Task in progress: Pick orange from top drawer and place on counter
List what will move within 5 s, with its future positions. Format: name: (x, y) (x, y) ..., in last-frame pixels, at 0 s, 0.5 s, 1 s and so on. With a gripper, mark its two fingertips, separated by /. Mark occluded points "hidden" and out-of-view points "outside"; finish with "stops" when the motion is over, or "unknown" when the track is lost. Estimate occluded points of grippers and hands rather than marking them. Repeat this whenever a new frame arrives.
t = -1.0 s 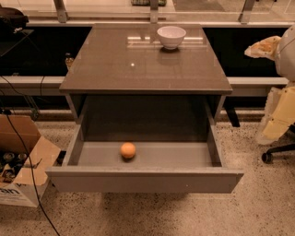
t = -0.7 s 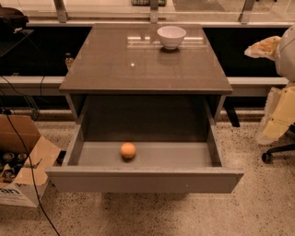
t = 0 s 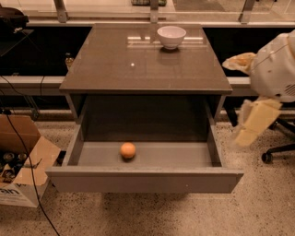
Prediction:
robot gripper: (223, 65)/(237, 144) (200, 72)/(207, 148) (180, 83)/(185, 148) (176, 84)/(179, 149) (167, 90)/(166, 149) (157, 98)/(155, 150) (148, 108)/(145, 154) (142, 116)/(138, 157) (138, 122)/(132, 160) (135, 129)/(130, 157) (131, 135)/(129, 155)

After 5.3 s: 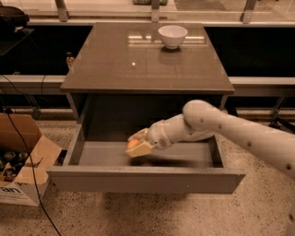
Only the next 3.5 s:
orange: (135, 146) (151, 130) (167, 101) (170, 70) (167, 52) (162, 61) (160, 65) (159, 66)
robot gripper: (129, 139)/(128, 153) (145, 123)/(143, 137) (160, 94)/(158, 109) (163, 63)/(160, 78) (162, 45)/(157, 58) (158, 53)/(153, 64) (156, 58)/(150, 68) (155, 59)/(149, 69)

